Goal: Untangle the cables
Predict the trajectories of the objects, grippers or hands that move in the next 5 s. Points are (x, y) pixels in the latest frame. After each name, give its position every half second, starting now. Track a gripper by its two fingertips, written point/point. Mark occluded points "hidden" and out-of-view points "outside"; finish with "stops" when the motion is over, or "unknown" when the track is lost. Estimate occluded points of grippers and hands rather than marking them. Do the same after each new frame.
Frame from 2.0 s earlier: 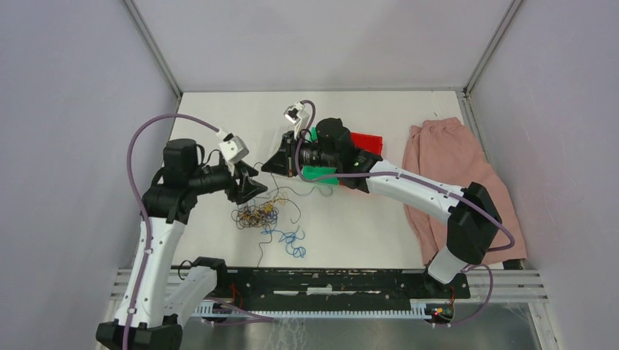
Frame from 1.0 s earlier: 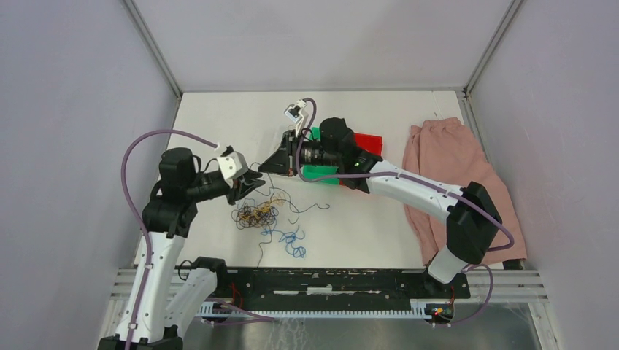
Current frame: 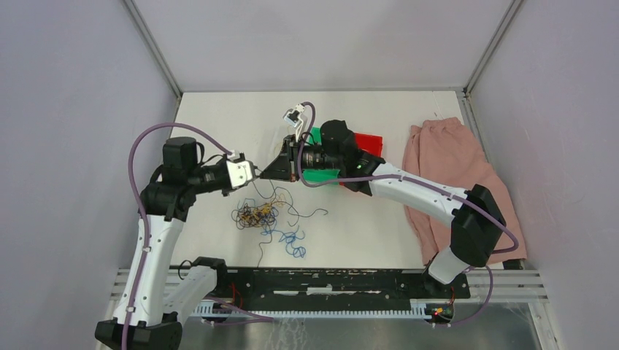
dark blue cable: (285, 200) (273, 196) (259, 182) (255, 156) (261, 100) (266, 139) (309, 144) (324, 136) (328, 122) (329, 130) (327, 147)
long light blue cable: (253, 214) (254, 214) (255, 218) (255, 224) (260, 227) stops
dark blue cable: (256, 216) (256, 216) (256, 220) (256, 227) (263, 233) stops
yellow cable: (264, 212) (257, 210) (251, 212) (255, 219) (276, 241) stops
brown cable: (255, 219) (255, 219) (255, 223) (255, 229) stops
robot's left gripper: (258, 168)/(259, 175) (260, 146)/(260, 146) (256, 132)/(256, 132) (250, 97)/(250, 97) (225, 43)/(225, 43) (252, 74)/(252, 74) (301, 89)/(301, 89) (328, 75)/(328, 75) (330, 67)/(330, 67) (327, 72)/(327, 72) (325, 124)/(325, 124)
robot's right gripper: (261, 175)/(261, 175) (246, 184)/(247, 182) (235, 188)/(237, 186) (241, 195)/(243, 194) (252, 204)/(259, 201) (284, 174)/(297, 167) (327, 157)/(343, 156) (350, 146)/(367, 148) (354, 146)/(371, 149) stops

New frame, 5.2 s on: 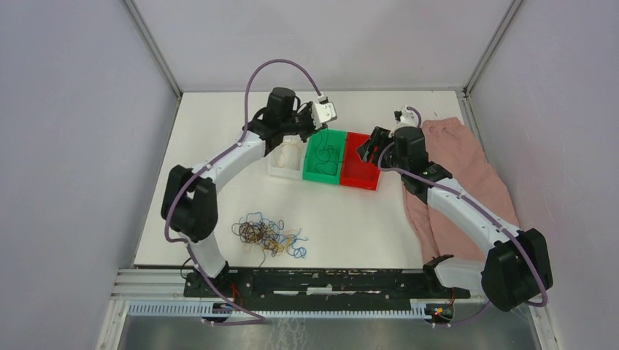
curled light blue cable: (293, 245) (293, 245) (293, 245) (293, 245) (293, 245) (293, 245) (298, 244) (319, 235) (339, 224) stops
long light blue cable: (260, 227) (260, 227) (260, 227) (260, 227) (260, 227) (260, 227) (269, 225) (287, 211) (288, 200) (276, 205) (269, 200)
dark blue cable: (263, 233) (263, 233) (263, 233) (263, 233) (263, 233) (263, 233) (268, 232) (287, 219) (296, 205) (285, 209) (280, 208)
yellow cable: (276, 242) (276, 242) (276, 242) (276, 242) (276, 242) (276, 242) (282, 239) (303, 226) (314, 211) (307, 211) (301, 215)
brown cable: (257, 233) (257, 233) (257, 233) (257, 233) (257, 233) (257, 233) (263, 233) (286, 220) (300, 203) (289, 206) (283, 206)
robot's left gripper: (327, 127)/(327, 127) (331, 125)/(332, 130) (325, 115)/(329, 135) (267, 133)/(276, 156) (246, 145)/(260, 166) (247, 151)/(261, 172) (246, 161)/(260, 182) (248, 174)/(261, 197) (256, 171)/(268, 197) (268, 184)/(268, 184) (260, 173)/(260, 173)
robot's right gripper: (359, 148)/(374, 152) (362, 147)/(377, 151) (358, 148)/(374, 152) (303, 207)/(315, 195) (305, 243)/(313, 230) (307, 238)/(309, 234) (313, 217)/(313, 217) (314, 172)/(314, 172) (272, 166)/(272, 166) (262, 172)/(265, 169) (294, 174)/(314, 169)

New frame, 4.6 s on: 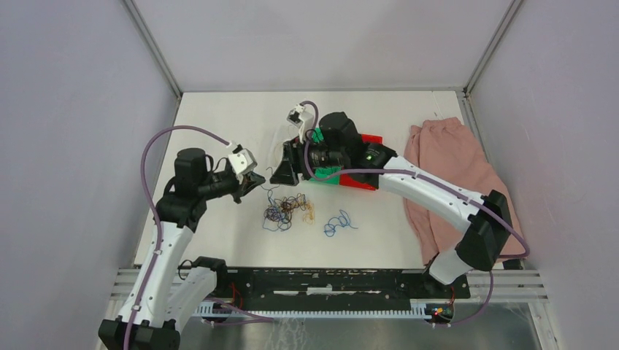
curled light blue cable: (339, 224) (339, 224) (339, 224) (339, 224) (337, 225) (332, 185) (327, 163) hidden hidden hidden (327, 158)
long light blue cable: (275, 206) (266, 198) (261, 193) (259, 191) (258, 193) (258, 193) (256, 196) (255, 197) (255, 201) (257, 193) (253, 173)
dark blue cable: (283, 210) (279, 208) (273, 204) (271, 203) (270, 204) (270, 204) (268, 205) (267, 206) (267, 206) (270, 204) (272, 204)
yellow cable: (306, 212) (299, 216) (292, 216) (289, 216) (289, 216) (289, 216) (288, 216) (288, 216) (287, 216) (290, 216) (292, 217)
brown cable: (287, 207) (282, 206) (276, 203) stops
robot's left gripper: (265, 180)/(265, 180) (260, 171)/(260, 171) (257, 163)/(257, 163) (257, 164)/(257, 164) (256, 166)/(256, 166) (255, 168)/(255, 168) (254, 170)/(254, 170) (254, 169)/(254, 169) (255, 162)/(255, 162) (256, 145)/(256, 145) (257, 122)/(257, 122)
robot's right gripper: (271, 178)/(282, 170) (301, 178)/(322, 173) (330, 200)/(350, 195) (337, 211)/(355, 205) (342, 217)/(345, 216) (335, 184)/(335, 184) (325, 151)/(325, 151) (316, 147)/(333, 141) (277, 180)/(290, 166) (251, 179)/(261, 166) (249, 179)/(255, 174)

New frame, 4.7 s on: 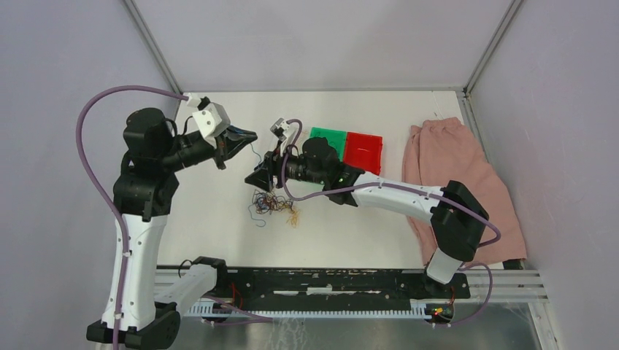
long light blue cable: (257, 189) (250, 157) (245, 117) (237, 106) (233, 100) (248, 117) (246, 124) (250, 126) (264, 128) (301, 130) (326, 126)
dark blue cable: (271, 203) (274, 205) (279, 208) (283, 207) stops
yellow cable: (291, 216) (292, 220) (285, 228) stops
robot's left gripper: (257, 135)/(257, 135) (254, 104)/(254, 104) (237, 49)/(237, 49) outside (222, 31)/(222, 31) (241, 64)/(241, 64) (242, 66)/(242, 66) (244, 68)/(244, 68) (247, 78)/(248, 78) (259, 124)/(274, 149) (253, 148)/(268, 175)
robot's right gripper: (246, 179)/(255, 169) (257, 185)/(263, 181) (271, 195)/(278, 190) (275, 198)/(286, 190) (268, 165)/(286, 147) (254, 159)/(269, 137) (256, 148)/(264, 138) (257, 146)/(257, 145) (276, 131)/(276, 131) (322, 105)/(322, 105) (339, 112)/(339, 112)

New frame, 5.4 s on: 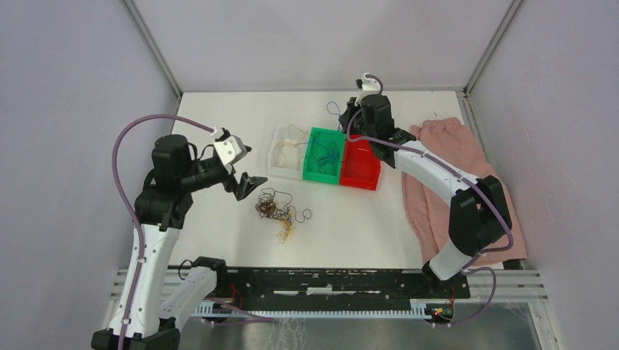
long light blue cable: (326, 132) (333, 134) (339, 136) (326, 139) (327, 155) (327, 156) (327, 156) hidden (327, 156) stops
yellow cable: (285, 228) (285, 228) (285, 228) (285, 228) (285, 228) (285, 228) (285, 228) (285, 228) (284, 228) (286, 228) (297, 224)
robot's left gripper: (252, 150)/(267, 177) (253, 150)/(267, 177) (253, 150)/(268, 177) (253, 149)/(268, 177) (253, 149)/(267, 176) (252, 149)/(267, 176) (252, 151)/(267, 174) (250, 151)/(266, 174) (250, 155)/(266, 178) (250, 155)/(266, 178) (254, 175)/(268, 198)
robot's right gripper: (342, 117)/(342, 117) (356, 122)/(356, 122) (357, 123)/(357, 123) (335, 126)/(335, 126) (332, 145)/(332, 145) (330, 145)/(331, 144) (321, 129)/(341, 122) (310, 170)/(328, 160) (295, 223)/(305, 208) (303, 215)/(303, 213) (304, 203)/(304, 203)

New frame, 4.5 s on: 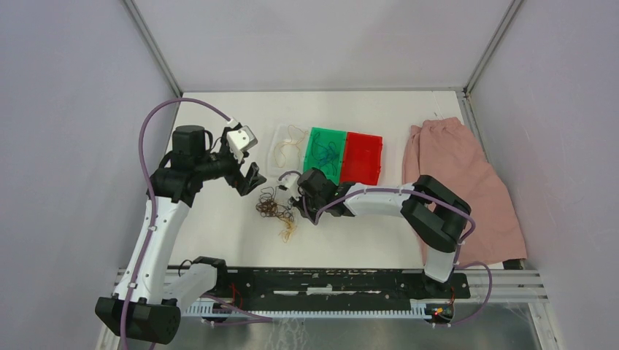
dark blue cable: (283, 206) (285, 203) (277, 201) (267, 200) (269, 193) (265, 183) (261, 171) (255, 153) (242, 139) (234, 135) (208, 115)
yellow cable: (286, 228) (297, 224) (284, 211) (273, 214) (271, 211) (269, 212) (268, 213) (269, 206) (262, 179) (252, 172) (243, 161)
brown cable: (272, 207) (278, 208) (274, 214) (266, 218) (267, 217) (267, 218) (268, 218) (270, 215) (273, 207) (274, 211) (278, 213)
robot's left gripper: (250, 155)/(266, 178) (254, 176)/(268, 198) (260, 176)/(271, 201) (264, 176)/(271, 192) (266, 176)/(266, 176) (263, 165)/(263, 165) (261, 145)/(261, 145) (257, 129)/(257, 129) (244, 107)/(244, 107) (233, 94)/(233, 94) (195, 53)/(195, 53)
robot's right gripper: (303, 214)/(303, 213) (304, 203)/(304, 203) (282, 186)/(282, 186) (267, 178)/(267, 178) (272, 186)/(280, 172) (261, 186)/(273, 169) (251, 189)/(261, 179) (258, 189)/(269, 181) (266, 196)/(275, 188) (273, 198)/(279, 192) (284, 205)/(289, 200)

